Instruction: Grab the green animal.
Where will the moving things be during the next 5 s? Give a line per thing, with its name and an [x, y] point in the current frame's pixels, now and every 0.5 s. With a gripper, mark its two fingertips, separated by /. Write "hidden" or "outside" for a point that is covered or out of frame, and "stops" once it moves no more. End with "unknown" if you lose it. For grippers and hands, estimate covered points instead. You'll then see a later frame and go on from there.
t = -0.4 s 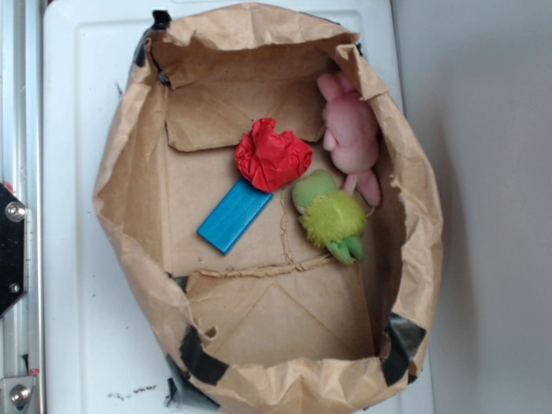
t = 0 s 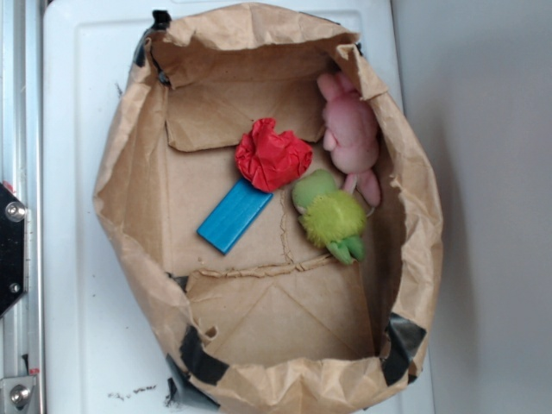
black robot gripper: outside outside outside [179, 235]/[302, 145] [220, 236]/[334, 156] [242, 236]/[351, 162] [269, 253]/[370, 183] [274, 257]/[365, 191] [281, 252]/[360, 193] [298, 244]/[355, 201] [312, 237]/[353, 207]

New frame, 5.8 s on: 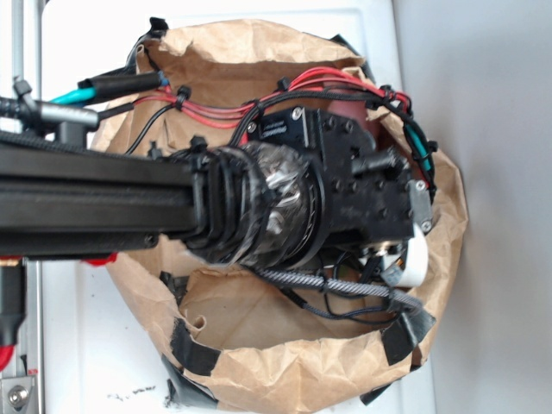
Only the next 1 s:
black robot gripper: [324, 235]/[355, 210] [295, 212]/[328, 183] [265, 190]/[301, 155]

